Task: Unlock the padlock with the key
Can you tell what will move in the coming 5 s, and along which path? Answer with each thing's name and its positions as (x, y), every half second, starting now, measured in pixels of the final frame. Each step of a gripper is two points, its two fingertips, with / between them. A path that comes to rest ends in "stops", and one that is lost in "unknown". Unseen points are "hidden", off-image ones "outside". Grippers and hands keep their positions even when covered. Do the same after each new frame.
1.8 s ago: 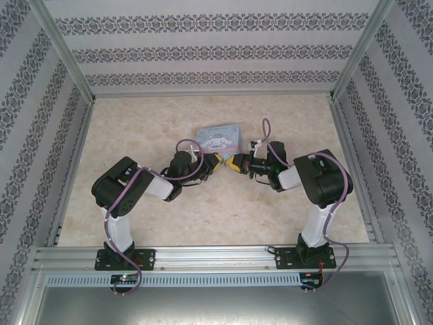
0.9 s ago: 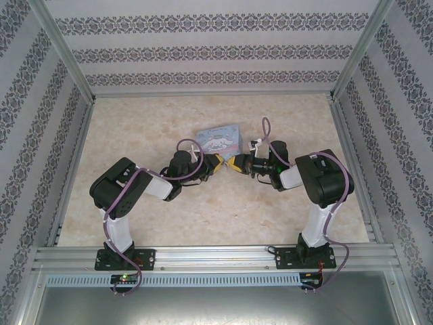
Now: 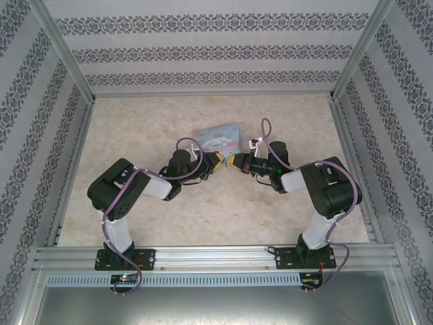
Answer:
light blue cartoon tin box: (219, 141) (220, 140) (220, 139) (220, 139) (221, 139) (223, 140) (225, 142) (227, 143) stops
small blue padlock: (223, 158) (223, 157) (223, 155) (224, 155) (225, 156) (228, 158) (230, 159) stops
small silver keys on ring: (227, 162) (227, 161) (227, 159) (227, 159) (228, 161) (231, 162) (234, 163) (236, 164) (237, 164) (238, 174) (239, 185)
robot's left gripper: (222, 160)/(223, 159) (224, 159)/(224, 158) (223, 156)/(224, 155) (224, 155)/(224, 155) (226, 158)/(226, 157) (228, 159)/(229, 158) (229, 161)/(230, 160) (232, 163)/(232, 162) (232, 162)/(233, 161) (233, 161)/(233, 160) (223, 160)/(224, 159)
robot's right gripper: (229, 160)/(229, 160) (229, 160)/(230, 160) (228, 157)/(228, 157) (225, 156)/(225, 157) (229, 158)/(229, 158) (233, 158)/(234, 159) (236, 159)/(236, 160) (238, 161)/(239, 161) (238, 160)/(238, 161) (238, 160)/(238, 160) (241, 166)/(241, 167)

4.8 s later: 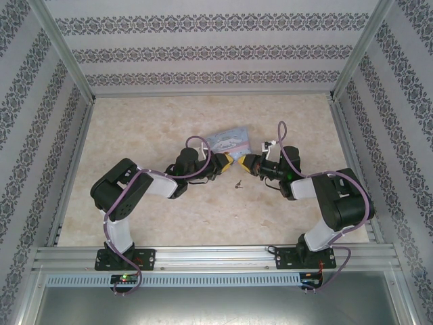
light blue cartoon tin box: (229, 144) (226, 146) (223, 149) (221, 151) stops
small blue padlock: (232, 160) (226, 163) (220, 165) (214, 168) (215, 168) (216, 168) (215, 168) hidden hidden hidden hidden
small silver keys on ring: (239, 185) hidden hidden hidden hidden hidden hidden hidden (238, 171) (239, 170) (238, 166)
robot's left gripper: (231, 161)/(231, 160) (218, 163)/(218, 163) (215, 172)/(221, 166) (206, 163)/(215, 153) (197, 163)/(205, 152) (197, 164)/(205, 153) (204, 167)/(212, 156) (228, 162)/(233, 152) (237, 159)/(239, 151) (242, 159)/(242, 156) (240, 156)/(240, 156)
robot's right gripper: (239, 160)/(239, 160) (240, 174)/(245, 178) (234, 180)/(243, 181) (233, 183)/(242, 184) (229, 185)/(237, 185) (235, 184)/(236, 184) (239, 173)/(240, 173) (237, 166)/(237, 166) stops

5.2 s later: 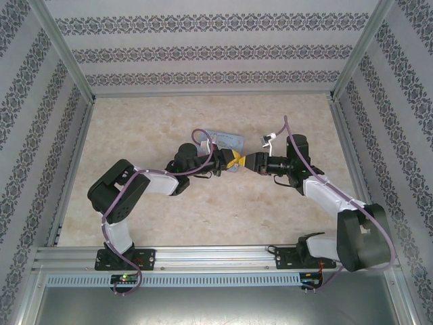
small silver keys on ring: (237, 163) (236, 156) (234, 149) hidden hidden hidden hidden hidden hidden hidden (227, 157)
robot's left gripper: (240, 156)/(240, 156) (238, 152)/(238, 152) (235, 144)/(235, 144) (235, 143)/(235, 143) (233, 148)/(235, 143) (228, 147)/(234, 137) (223, 160)/(229, 151) (224, 158)/(227, 152) (226, 157)/(228, 153) (228, 156)/(228, 156) (228, 153)/(228, 153)
robot's right gripper: (239, 161)/(242, 163) (248, 156)/(252, 159) (238, 154)/(242, 158) (232, 153)/(235, 155) (236, 154)/(236, 154) (237, 159)/(238, 159) (231, 161)/(232, 161) (227, 160)/(228, 160) (227, 160)/(227, 160) (227, 160)/(227, 159) (255, 148)/(265, 150)

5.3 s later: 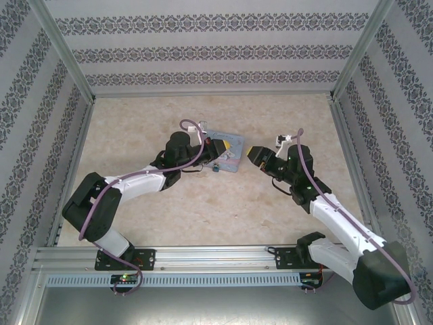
small silver keys on ring: (229, 150) (228, 142) (227, 140) (228, 142) stops
robot's left gripper: (229, 145)/(229, 145) (228, 135)/(228, 135) (227, 134)/(227, 134) (225, 134)/(225, 134) (224, 134)/(224, 134) (229, 138)/(229, 138) stops
robot's right gripper: (247, 151)/(253, 156) (235, 146)/(238, 154) (229, 141)/(229, 150) (226, 140)/(226, 143) (227, 138)/(226, 147) (251, 147)/(253, 153) (236, 144)/(238, 148) (231, 144)/(233, 146) (230, 143)/(233, 146) (235, 138)/(237, 141) (231, 140)/(233, 142)

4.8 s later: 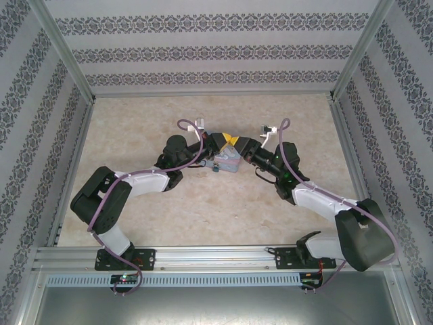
light blue cartoon tin box: (221, 151) (221, 151) (221, 151) (221, 151) (221, 151) (221, 151) (221, 150) (221, 150) (222, 149) (224, 147) (228, 144)
small silver keys on ring: (230, 144) (230, 144) (230, 144) (229, 144) (222, 144) (216, 145) hidden hidden hidden hidden hidden
robot's left gripper: (231, 137)/(231, 137) (230, 137)/(230, 137) (230, 137)/(230, 137) (230, 137)/(230, 137) (229, 139)/(231, 136) (205, 151)/(215, 146) (201, 178)/(213, 179) (208, 172)/(218, 175) (213, 166)/(222, 168) (222, 166)/(230, 168) (225, 163)/(233, 164)
robot's right gripper: (232, 139)/(234, 142) (231, 140)/(232, 142) (230, 142)/(232, 143) (230, 143)/(230, 144) (231, 146)/(231, 146) (236, 150)/(236, 150) (234, 152)/(234, 152) (238, 147)/(239, 147) stops

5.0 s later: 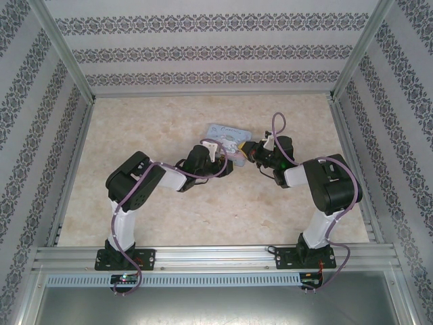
light blue cartoon tin box: (228, 144) (231, 145) (232, 144) (232, 144) (233, 144) (234, 142) (234, 141) stops
robot's left gripper: (225, 163)/(233, 165) (229, 163)/(235, 162) (229, 164)/(236, 163) (225, 167)/(233, 168) (226, 164)/(235, 166) (228, 163)/(237, 166) (230, 160)/(240, 164) (237, 158)/(246, 160) (237, 158)/(245, 157) (240, 160)/(247, 158) (237, 159)/(243, 156)
robot's right gripper: (240, 146)/(240, 146) (240, 146)/(240, 146) (240, 146)/(240, 146) (247, 134)/(247, 134) stops

